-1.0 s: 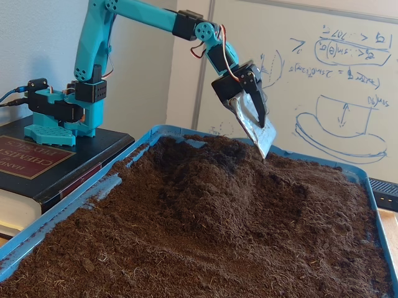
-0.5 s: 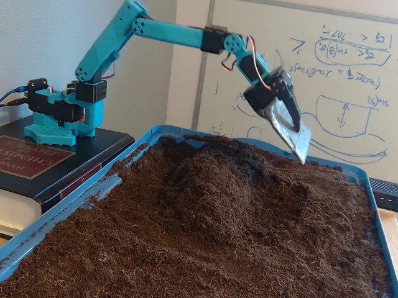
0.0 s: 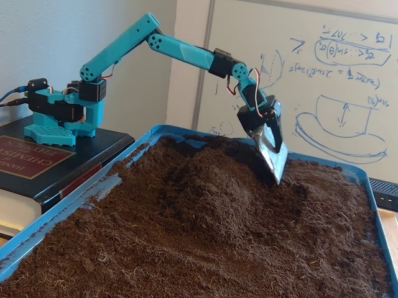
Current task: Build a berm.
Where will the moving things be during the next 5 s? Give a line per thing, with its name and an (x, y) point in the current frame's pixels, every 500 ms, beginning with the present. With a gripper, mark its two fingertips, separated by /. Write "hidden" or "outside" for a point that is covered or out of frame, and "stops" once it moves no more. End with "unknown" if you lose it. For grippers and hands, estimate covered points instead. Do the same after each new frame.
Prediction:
silver metal scraper blade: (269, 151) (272, 153) (284, 163) (286, 171) (271, 171) (251, 167) (236, 157) (210, 128) (172, 107) (148, 140) (141, 143)
black robot gripper: (277, 153)/(272, 153) (280, 155)/(274, 155) (291, 164)/(286, 165) (293, 173)/(287, 173) (277, 174)/(272, 173) (257, 171)/(252, 171) (244, 163)/(238, 162) (215, 135)/(209, 133) (175, 115)/(169, 114) (153, 145)/(147, 144) (146, 148)/(140, 147)

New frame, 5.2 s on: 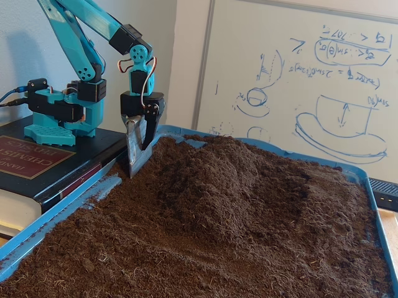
silver metal scraper blade: (138, 145) (150, 154) (168, 160) (174, 162) (191, 148) (195, 127) (183, 109) (166, 123) (154, 131) (142, 137) (137, 139)
brown soil mound: (211, 184) (211, 184) (213, 184) (215, 184) (220, 184) stops
black robot gripper: (143, 150)/(137, 148) (155, 160)/(149, 158) (176, 165)/(168, 164) (183, 167)/(175, 166) (198, 156)/(191, 155) (201, 133)/(195, 132) (192, 112)/(186, 112) (175, 126)/(169, 126) (164, 135)/(158, 134) (151, 141)/(145, 140) (145, 143)/(139, 142)

